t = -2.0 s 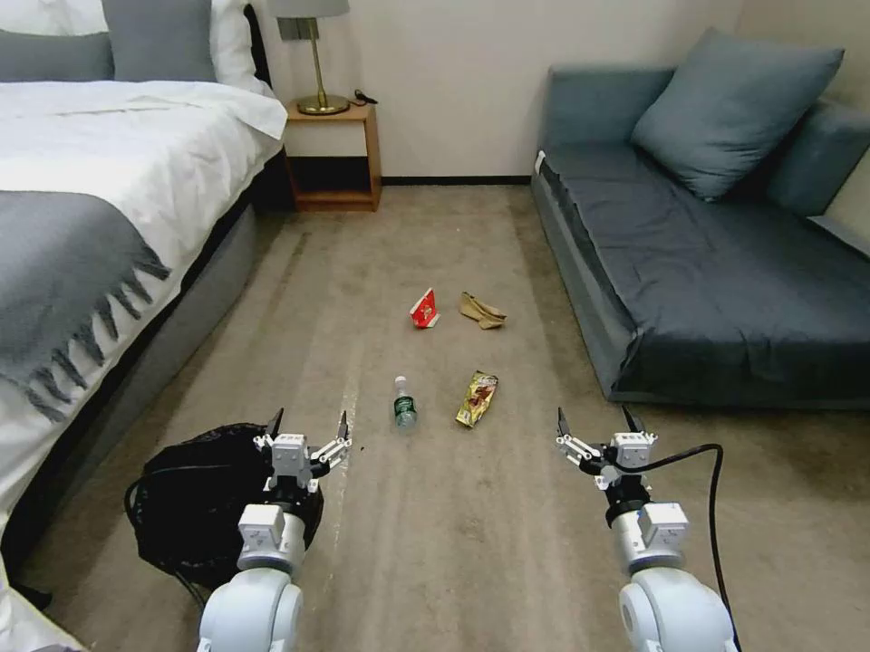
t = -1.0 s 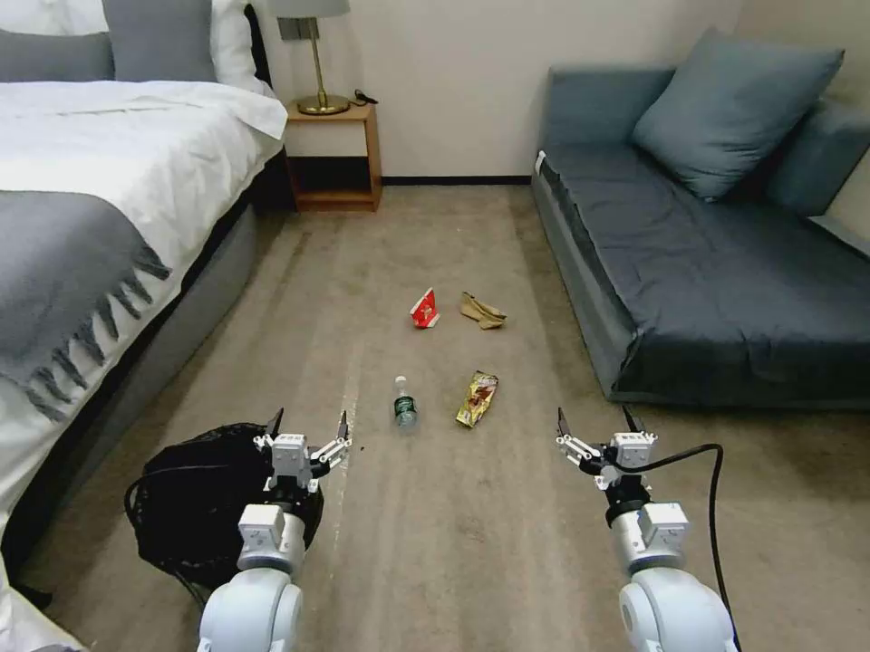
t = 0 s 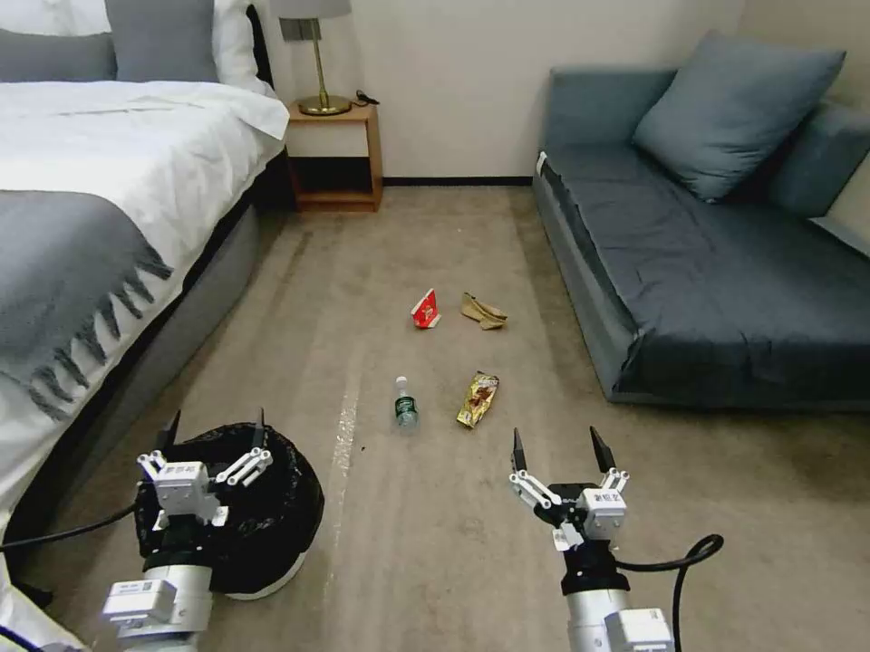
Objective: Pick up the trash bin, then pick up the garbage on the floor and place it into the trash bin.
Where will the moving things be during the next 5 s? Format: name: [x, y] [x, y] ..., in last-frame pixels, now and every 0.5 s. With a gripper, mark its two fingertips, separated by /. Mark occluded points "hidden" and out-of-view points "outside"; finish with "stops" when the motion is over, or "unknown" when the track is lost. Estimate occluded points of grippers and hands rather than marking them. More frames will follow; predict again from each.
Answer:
trash bin with black liner: [230, 511] [230, 511] [230, 511] [230, 511] [230, 511] [229, 511] [226, 503] [223, 494] [221, 491] [218, 495] [215, 500]
gold snack wrapper: [477, 399] [477, 399] [477, 399] [477, 399] [477, 399] [477, 399] [477, 399] [477, 399] [477, 403] [478, 411] [478, 419]
plastic bottle with green label: [404, 406] [404, 406] [404, 406] [404, 406] [404, 406] [404, 406] [404, 406] [404, 406] [404, 409] [403, 418] [403, 426]
robot's left gripper: [183, 416]/[263, 414] [170, 435]/[246, 435] [82, 469]/[159, 463] [113, 478]/[179, 469] [110, 491]/[169, 476] [152, 498]/[181, 491] [166, 496]/[170, 495] [154, 482]/[157, 482] [145, 475]/[148, 474] [138, 477]/[141, 476] [137, 482]/[140, 481]
robot's right gripper: [593, 432]/[519, 432] [605, 427]/[536, 422] [596, 428]/[531, 423] [597, 430]/[533, 423] [601, 428]/[535, 421] [601, 426]/[535, 419] [601, 424]/[535, 417] [600, 427]/[534, 421] [590, 434]/[525, 431] [566, 448]/[503, 452] [558, 456]/[495, 462]

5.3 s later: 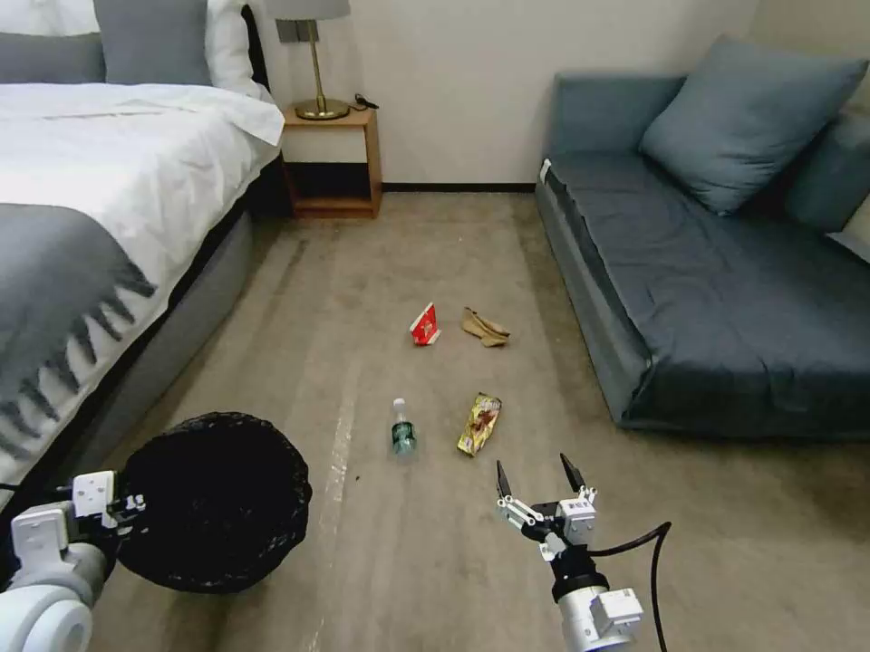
trash bin with black liner: [213, 503] [213, 506] [214, 509] [214, 511] [212, 514] [212, 516] [214, 515] [218, 514] stops
gold snack wrapper: [478, 424] [482, 457] [486, 487] [487, 500] [487, 500] [485, 500] [484, 498] [470, 466] [371, 437] [253, 427] hidden
plastic bottle with green label: [402, 431] [400, 467] [398, 499] [398, 512] [398, 512] [398, 512] [398, 512] [398, 512] hidden hidden [398, 512]
crumpled brown paper: [485, 329] [488, 349] [491, 367] [492, 375] stops
crushed red paper cup: [426, 326] [425, 346] [424, 365] [424, 374] stops
robot's left gripper: [139, 484]/[141, 483] [140, 488]/[142, 487] [139, 490]/[141, 489] [137, 496]/[140, 495] [137, 499]/[139, 498] [137, 500]/[140, 499] [138, 497]/[141, 496] [144, 497]/[147, 496] [150, 503]/[152, 502] stops
robot's right gripper: [557, 460]/[494, 467] [554, 467]/[493, 474] [553, 473]/[494, 481] [529, 482]/[479, 490] [522, 491]/[478, 495] [510, 500]/[473, 507] [497, 505]/[483, 508] [488, 487]/[487, 487] [367, 429]/[367, 430] [258, 444]/[258, 444] [267, 460]/[240, 481]

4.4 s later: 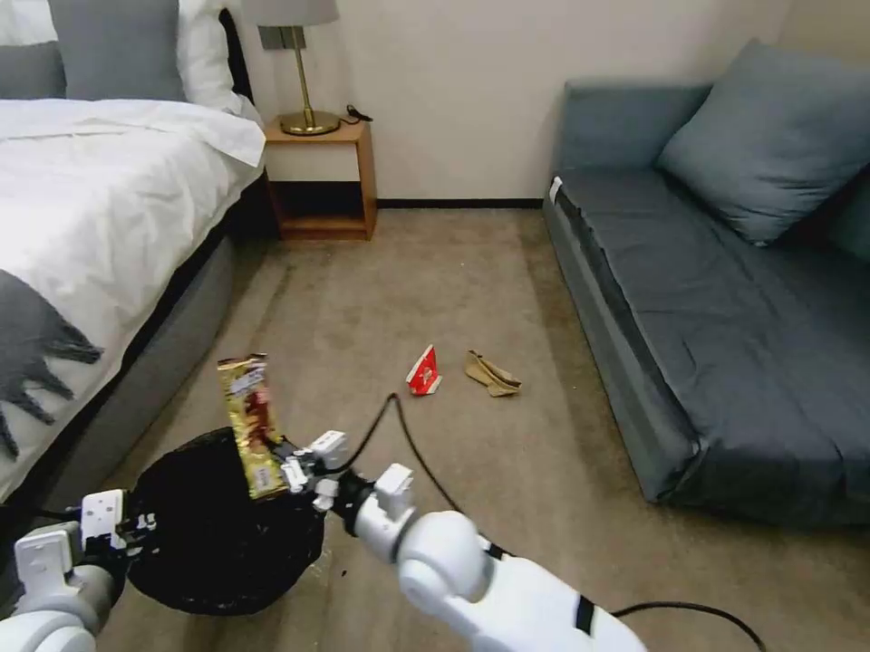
trash bin with black liner: [224, 520] [223, 518] [215, 514] [198, 507] [187, 500] [175, 494] [165, 488] [163, 487] [168, 491] [178, 491] [190, 493]
gold snack wrapper: [253, 427] hidden hidden [254, 511] [244, 503] [235, 495] [228, 488] [226, 487] [230, 489] [241, 491] [251, 493]
plastic bottle with green label: hidden hidden [398, 512] [398, 527] [397, 550] [396, 551] [396, 553] [396, 552] [396, 542] [399, 503] [330, 457]
crumpled brown paper: [492, 375] [492, 375] [492, 375] [494, 383] [496, 396] stops
crushed red paper cup: [424, 374] [424, 374] [424, 374] [424, 382] [424, 394] stops
robot's left gripper: [152, 503]/[155, 502] [153, 500]/[156, 499] [146, 497]/[149, 497] [117, 498]/[120, 498] [119, 485]/[122, 484] [101, 485]/[103, 484] [80, 482]/[83, 481] [79, 478]/[82, 477] [82, 485]/[85, 484] [90, 486]/[93, 485] [121, 488]/[124, 487]
robot's right gripper: [268, 443]/[268, 443] [262, 462]/[241, 478] [347, 426]/[301, 461] [435, 449]/[389, 485] [437, 479]/[398, 519] [426, 511]/[391, 552] [424, 528]/[385, 560] [419, 533]/[381, 558] [404, 549]/[389, 558] [409, 529]/[399, 534] [334, 413]/[323, 418]

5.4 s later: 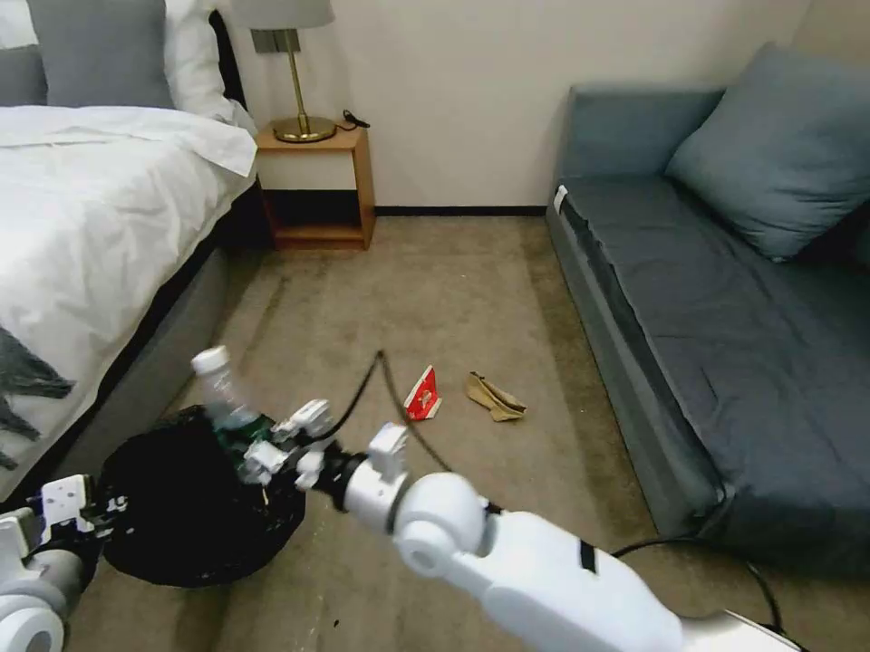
plastic bottle with green label: [237, 417] [200, 441] [231, 501] [228, 519] [228, 520] [226, 522] [223, 524] [221, 526] stops
crumpled brown paper: [495, 398] [495, 398] [495, 398] [495, 398] [495, 398] [498, 429] [501, 461] [505, 480] [509, 496] [513, 512] [513, 512]
crushed red paper cup: [423, 397] [423, 397] [423, 397] [423, 397] [423, 397] [422, 429] [422, 461] [421, 480] [421, 496] [421, 512] [421, 512]
robot's right gripper: [237, 427]/[223, 437] [209, 444]/[189, 458] [248, 436]/[195, 473] [348, 392]/[296, 427] [470, 385]/[421, 413] [497, 413]/[447, 436] [497, 427]/[448, 450] [512, 459]/[469, 482] [523, 489]/[487, 513] [516, 494]/[489, 514] [506, 500]/[497, 507]

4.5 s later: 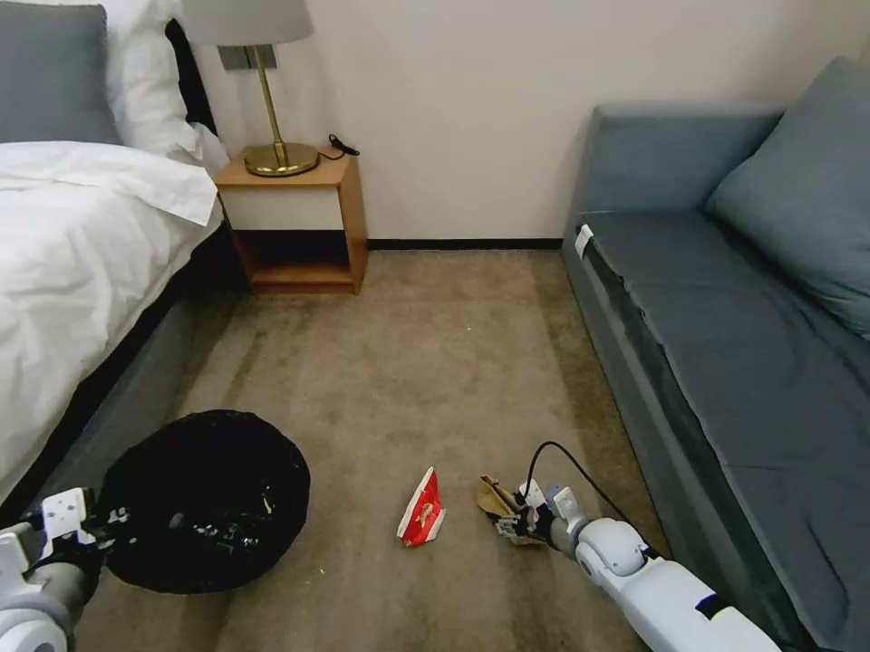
trash bin with black liner: [204, 501] [206, 501] [209, 501] [211, 501] [214, 501] [220, 499] [224, 496] [219, 490] [212, 484] stops
gold snack wrapper: [262, 504] [264, 504] [266, 504] [268, 505] [271, 505] [276, 505] hidden [276, 492] [274, 488] stops
plastic bottle with green label: [217, 530] [219, 530] [222, 530] [224, 530] [227, 529] [232, 527] [236, 526] [227, 520] [218, 515] stops
crumpled brown paper: [513, 512] [513, 512] [496, 481] [415, 432] [287, 432] [217, 446] [231, 475] [244, 497] [237, 493] stops
robot's left gripper: [127, 498]/[130, 497] [129, 498]/[132, 497] [134, 497]/[136, 497] [136, 499]/[138, 498] [136, 498]/[139, 497] [147, 493]/[149, 492] [149, 491]/[151, 490] [147, 485]/[150, 485] [132, 475]/[135, 474] stops
robot's right gripper: [516, 494]/[489, 514] [506, 500]/[497, 507] [499, 476]/[498, 476] [409, 410]/[409, 410] [287, 410]/[287, 410] [199, 439]/[199, 439] [231, 434]/[200, 457] [315, 422]/[262, 463] [424, 446]/[388, 489] [437, 476]/[399, 507] [435, 489]/[395, 515]

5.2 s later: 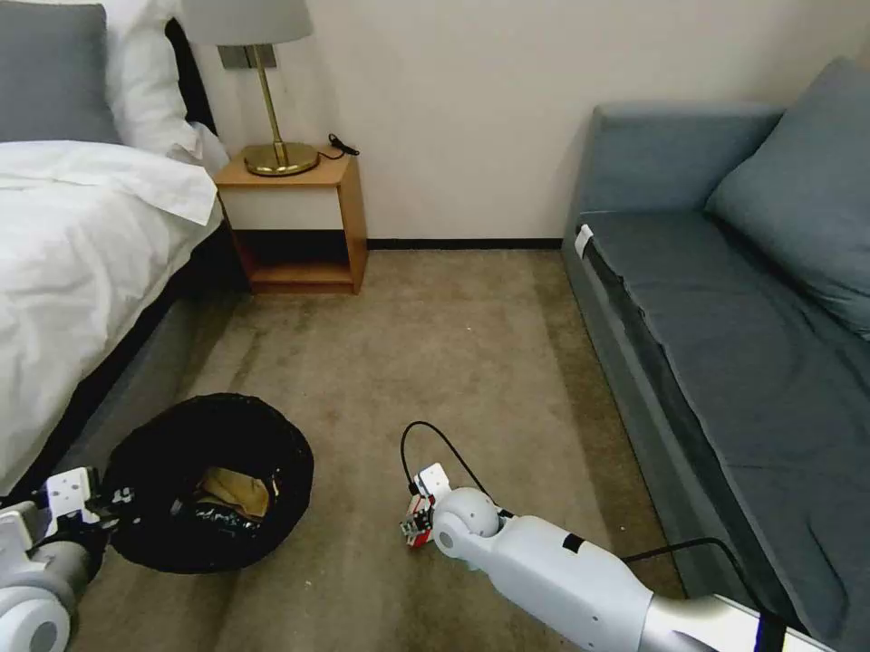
plastic bottle with green label: [216, 515] [218, 514] [220, 515] [224, 520] [229, 521] [233, 517] [236, 514] [239, 512] [239, 511] [232, 515] [226, 519]
crumpled brown paper: [234, 492] [236, 491] [239, 491] [242, 496] [246, 497] [250, 495] [254, 492] [256, 490] [253, 488] [241, 488] [231, 494]
crushed red paper cup: [424, 512] [424, 517] [421, 508] [403, 450] [357, 418] [266, 426] [220, 446] [239, 486] [248, 503] [239, 497] [230, 502]
robot's left gripper: [132, 478]/[135, 478] [133, 477]/[136, 477] [134, 478]/[137, 477] [136, 482]/[139, 481] [144, 488]/[146, 487] [150, 480]/[152, 480] [151, 478]/[154, 477] [152, 477]/[155, 476] [145, 493]/[147, 491] [147, 499]/[149, 497] [136, 506]/[137, 504]
robot's right gripper: [445, 496]/[406, 519] [432, 506]/[413, 517] [427, 512]/[427, 512] [430, 474]/[429, 474] [344, 393]/[344, 393] [226, 423]/[226, 423] [239, 429]/[222, 441] [263, 420]/[212, 456] [413, 348]/[359, 379] [577, 371]/[516, 384] [613, 384]/[549, 395]

